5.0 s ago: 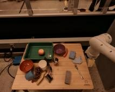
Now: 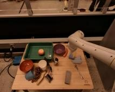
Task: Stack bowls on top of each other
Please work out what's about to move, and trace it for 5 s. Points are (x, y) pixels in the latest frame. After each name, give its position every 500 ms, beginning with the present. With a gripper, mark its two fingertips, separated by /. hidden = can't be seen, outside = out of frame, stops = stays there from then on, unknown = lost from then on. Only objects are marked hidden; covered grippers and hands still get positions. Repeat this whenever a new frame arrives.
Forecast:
robot's right gripper: (73, 57)/(66, 47) (71, 57)/(64, 48) (70, 57)/(63, 48) (69, 57)/(62, 49) (68, 57)/(61, 49) (68, 58)/(61, 50) (67, 57)/(62, 51) (65, 56)/(63, 53) (67, 57)/(62, 50) (67, 57)/(61, 49) (67, 57)/(60, 48)

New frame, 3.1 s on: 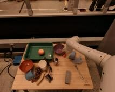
purple bowl: (59, 49) (59, 49) (59, 49) (59, 49) (59, 49) (59, 49) (59, 49) (59, 49) (59, 48) (58, 47) (58, 46)
robot's right gripper: (67, 57)/(62, 52) (66, 56)/(63, 53) (67, 57)/(61, 50) (67, 57)/(61, 49) (67, 57)/(60, 48) (66, 55)/(60, 47) (65, 56)/(59, 47) (63, 55)/(59, 49) (63, 55)/(59, 50) (62, 54)/(59, 51) (61, 53)/(61, 52)

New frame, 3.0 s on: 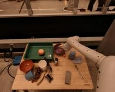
purple bowl: (59, 49) (59, 49) (59, 48) (58, 47) (58, 46) (57, 46) (57, 45) (57, 44) (56, 44) (54, 45) (51, 46)
robot's right gripper: (65, 56)/(59, 47) (63, 55)/(59, 49) (63, 55)/(59, 50) (62, 54)/(59, 51) (61, 53)/(61, 52) (62, 51)/(61, 50) (62, 50)/(61, 49) (61, 49)/(61, 48) (60, 48)/(59, 47) (59, 47)/(58, 46) (58, 47)/(57, 47)

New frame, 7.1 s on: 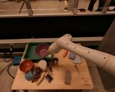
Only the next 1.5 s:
purple bowl: (42, 50) (40, 50) (35, 52) (31, 56)
robot's right gripper: (48, 53)/(48, 53) (47, 54)/(46, 53) (42, 55)/(42, 55) (39, 58)/(38, 58)

